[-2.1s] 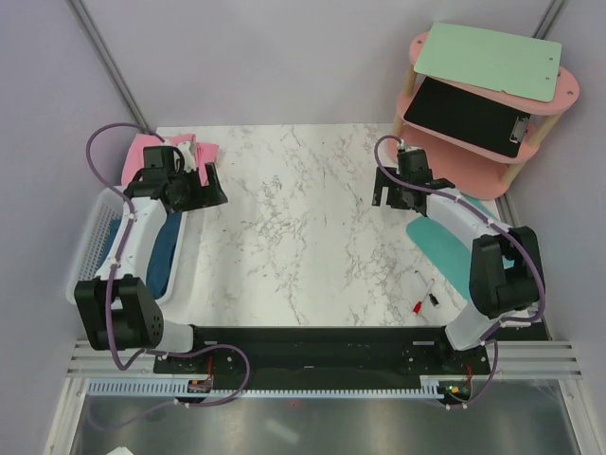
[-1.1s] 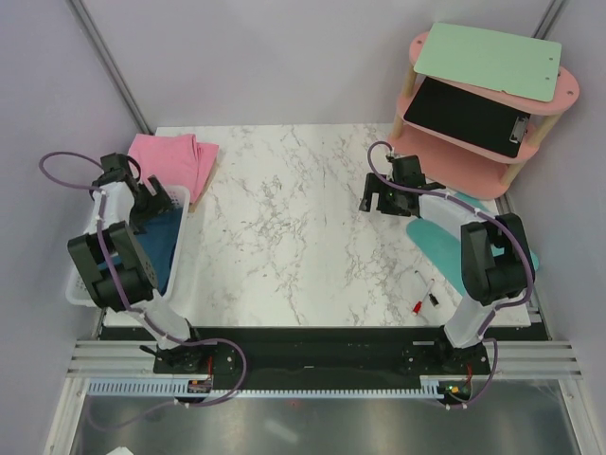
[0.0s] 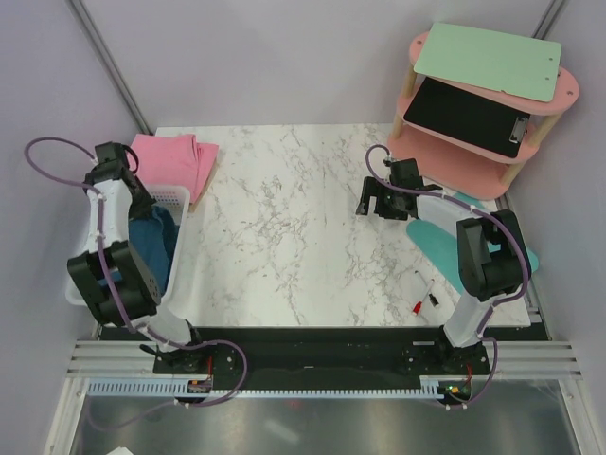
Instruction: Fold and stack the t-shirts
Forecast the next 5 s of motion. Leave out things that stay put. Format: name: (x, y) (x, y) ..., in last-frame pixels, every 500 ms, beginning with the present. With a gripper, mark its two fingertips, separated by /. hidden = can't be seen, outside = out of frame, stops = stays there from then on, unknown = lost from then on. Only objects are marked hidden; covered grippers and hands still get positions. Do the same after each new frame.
dark blue t-shirt: (140, 251) (181, 183) (279, 190) (310, 221) (320, 230) (319, 230) (310, 229) (301, 226) (304, 217) (312, 217) (296, 242)
robot's left gripper: (148, 216)/(148, 216) (192, 129)/(192, 129) (306, 147)/(306, 147) (214, 223)/(241, 207) (274, 217)/(303, 211) (323, 212)/(337, 214) (302, 202)/(302, 202) (265, 195)/(265, 195) (238, 194)/(238, 194) (201, 220)/(201, 220) (189, 253)/(225, 251)
robot's right gripper: (358, 212)/(384, 216) (359, 214)/(385, 217) (371, 202)/(400, 206) (372, 205)/(400, 209) (367, 207)/(395, 211) (367, 209)/(395, 212) (367, 211)/(395, 215) (355, 212)/(380, 217) (360, 209)/(360, 209) (397, 188)/(397, 188) (387, 214)/(407, 218)

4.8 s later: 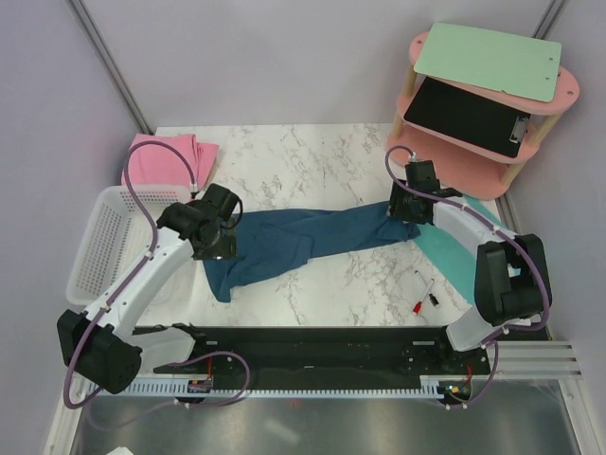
dark blue t-shirt: (296, 242) (296, 242) (296, 242) (296, 242) (296, 242) (296, 242) (296, 242) (297, 241) (300, 238) (311, 230) (316, 226)
robot's left gripper: (187, 257)/(223, 255) (201, 252)/(235, 250) (203, 252)/(237, 250) (202, 256)/(236, 255) (203, 257)/(237, 255) (206, 257)/(240, 255) (206, 258)/(240, 256) (206, 258)/(240, 257) (207, 259)/(240, 258) (205, 255)/(238, 252) (231, 264)/(258, 258)
robot's right gripper: (388, 214)/(406, 218) (400, 215)/(416, 221) (396, 235)/(406, 240) (401, 234)/(401, 234) (402, 190)/(403, 190) (403, 226)/(423, 236) (400, 237)/(413, 244) (401, 230)/(401, 230) (405, 188)/(405, 188) (405, 170)/(405, 170) (414, 163)/(414, 163)

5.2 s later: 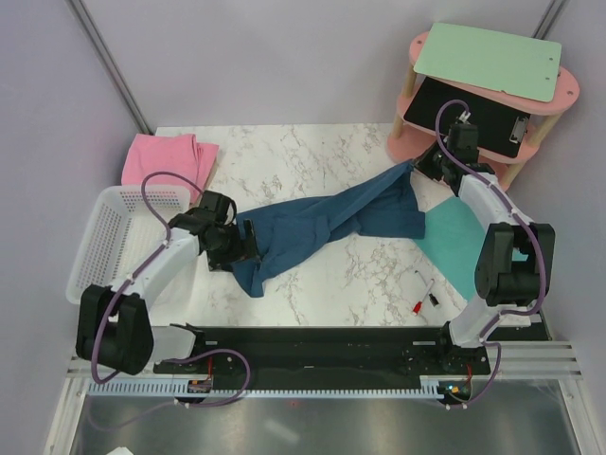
dark blue t-shirt: (317, 225) (317, 224) (321, 218) (321, 217) (311, 220) (297, 229) (300, 241) (298, 255) (303, 268) (314, 250) (312, 236)
robot's left gripper: (234, 268)/(261, 260) (265, 283)/(271, 282) (251, 231)/(251, 231) (221, 208)/(221, 208) (208, 223)/(208, 223) (182, 197)/(182, 197) (176, 209)/(176, 209) (111, 225)/(111, 225) (175, 139)/(175, 139) (247, 132)/(247, 132) (240, 138)/(240, 138)
robot's right gripper: (413, 163)/(413, 163) (408, 170)/(408, 170) (409, 166)/(409, 166) (411, 160)/(411, 160) (419, 167)/(419, 167) (432, 141)/(432, 141) (437, 150)/(437, 150) (474, 172)/(474, 172) (458, 163)/(458, 163) (422, 175)/(422, 175) (419, 162)/(419, 162)

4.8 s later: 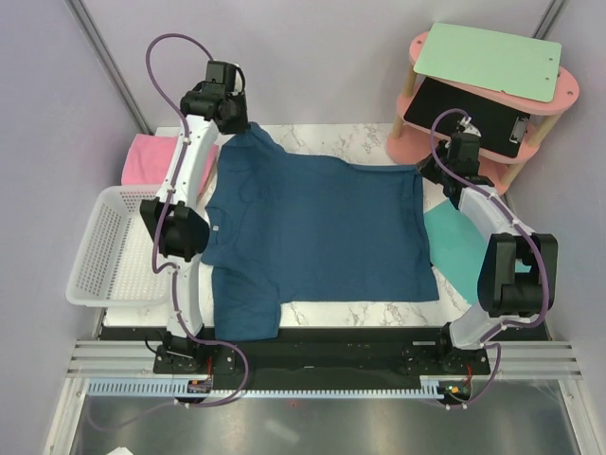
dark blue t-shirt: (312, 232) (311, 241) (311, 248) (311, 253) stops
robot's left gripper: (246, 130)/(246, 130) (232, 168)/(232, 168) (224, 192)/(224, 192) (226, 218)/(226, 218) (220, 216)/(251, 212) (235, 224)/(262, 224) (247, 232)/(248, 232) (248, 227)/(248, 227) (218, 254)/(250, 260) (245, 229)/(245, 229) (253, 239)/(253, 239)
robot's right gripper: (419, 165)/(419, 165) (416, 175)/(416, 175) (414, 193)/(414, 193) (413, 207)/(413, 207) (411, 219)/(413, 220) (411, 219)/(413, 220) (410, 218)/(413, 220) (410, 218)/(413, 220) (410, 219)/(413, 220) (399, 210)/(422, 224) (400, 210)/(423, 224)

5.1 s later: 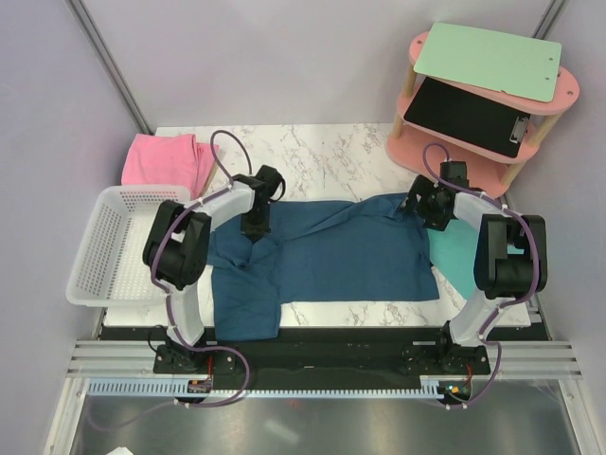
dark blue t-shirt: (312, 257) (312, 257) (312, 257) (312, 257) (312, 256) (313, 256) (313, 257) (314, 258) (314, 257) (310, 246) (305, 229)
robot's left gripper: (255, 240)/(255, 240) (271, 266)/(271, 266) (270, 249)/(270, 249) (262, 234)/(262, 234) (261, 236)/(261, 236) (254, 248)/(254, 248) (252, 248)/(252, 248) (234, 227)/(261, 227) (252, 225)/(252, 225) (255, 223)/(255, 223) (258, 192)/(258, 192)
robot's right gripper: (400, 210)/(423, 224) (402, 210)/(425, 224) (407, 198)/(421, 208) (404, 214)/(409, 218) (400, 214)/(404, 217) (409, 209)/(409, 209) (423, 227)/(423, 227) (411, 198)/(438, 210) (363, 224)/(363, 224) (364, 215)/(364, 215) (360, 197)/(360, 197)

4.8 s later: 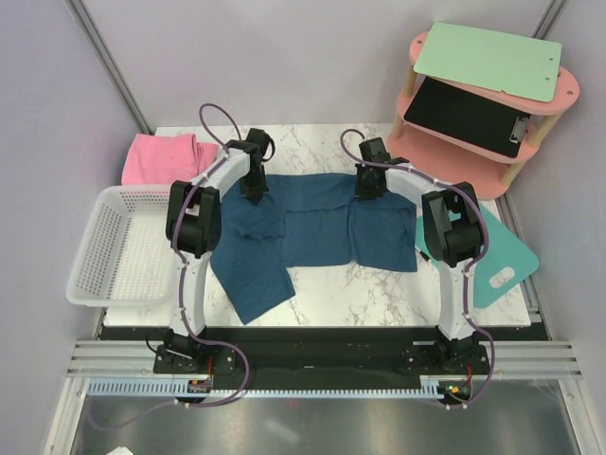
dark blue t-shirt: (305, 232) (305, 224) (305, 221) (305, 221) (306, 221) (308, 221) (310, 220) (311, 217) (311, 210) (312, 204) (313, 202)
black-capped marker: (414, 247) (414, 249) hidden hidden hidden hidden hidden hidden (426, 246) stops
robot's left gripper: (256, 203)/(256, 203) (252, 208)/(254, 207) (231, 253)/(248, 247) (223, 272)/(250, 260) (218, 277)/(244, 266) (223, 292)/(248, 282) (243, 295)/(243, 295) (249, 269)/(249, 269) (243, 223)/(243, 223) (243, 193)/(243, 193) (245, 187)/(245, 187)
robot's right gripper: (360, 199)/(360, 199) (364, 208)/(386, 209) (403, 240)/(431, 249) (406, 265)/(417, 270) (414, 265)/(414, 265) (422, 263)/(422, 263) (422, 257)/(422, 257) (418, 255)/(418, 255) (422, 224)/(422, 224) (420, 217)/(420, 217) (408, 197)/(425, 212)

